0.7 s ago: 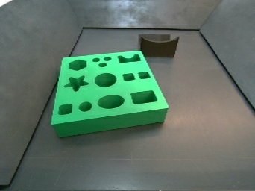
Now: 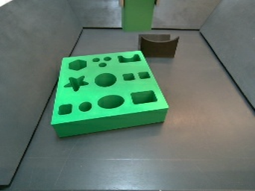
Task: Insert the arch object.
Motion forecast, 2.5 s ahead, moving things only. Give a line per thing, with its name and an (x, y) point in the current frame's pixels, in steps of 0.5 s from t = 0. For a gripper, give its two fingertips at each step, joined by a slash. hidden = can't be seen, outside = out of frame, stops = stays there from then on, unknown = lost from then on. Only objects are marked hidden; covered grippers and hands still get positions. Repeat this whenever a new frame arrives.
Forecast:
green arch block: (138, 9) (136, 20) (133, 32) (132, 41) (134, 41) (135, 41)
robot gripper: (122, 7)/(157, 5) (121, 21)/(153, 19) (120, 35)/(149, 34) (120, 47)/(146, 45) (122, 46)/(148, 45) (123, 46)/(150, 44)

